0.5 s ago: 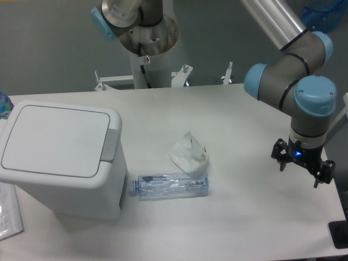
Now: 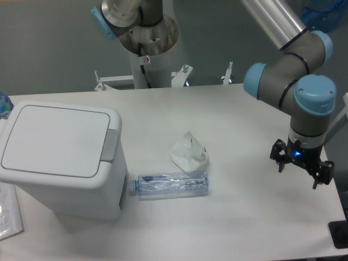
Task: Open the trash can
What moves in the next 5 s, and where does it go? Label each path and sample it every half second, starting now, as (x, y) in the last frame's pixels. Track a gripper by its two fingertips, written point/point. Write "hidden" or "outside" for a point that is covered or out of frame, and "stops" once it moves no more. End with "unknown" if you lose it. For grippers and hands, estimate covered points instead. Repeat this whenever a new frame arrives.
white trash can lid: (55, 141) (55, 141) (55, 141) (55, 141) (55, 141) (55, 141) (55, 141) (41, 127) (20, 111) (13, 115) (8, 117)
gripper: (315, 185)/(283, 170) (296, 190)/(261, 179) (249, 197)/(211, 193) (209, 184)/(167, 178) (159, 157)/(118, 147) (152, 159)/(112, 149) (154, 161)/(114, 150) (154, 161)/(114, 151) (154, 162)/(114, 151) (167, 160)/(125, 151) (237, 168)/(197, 162)

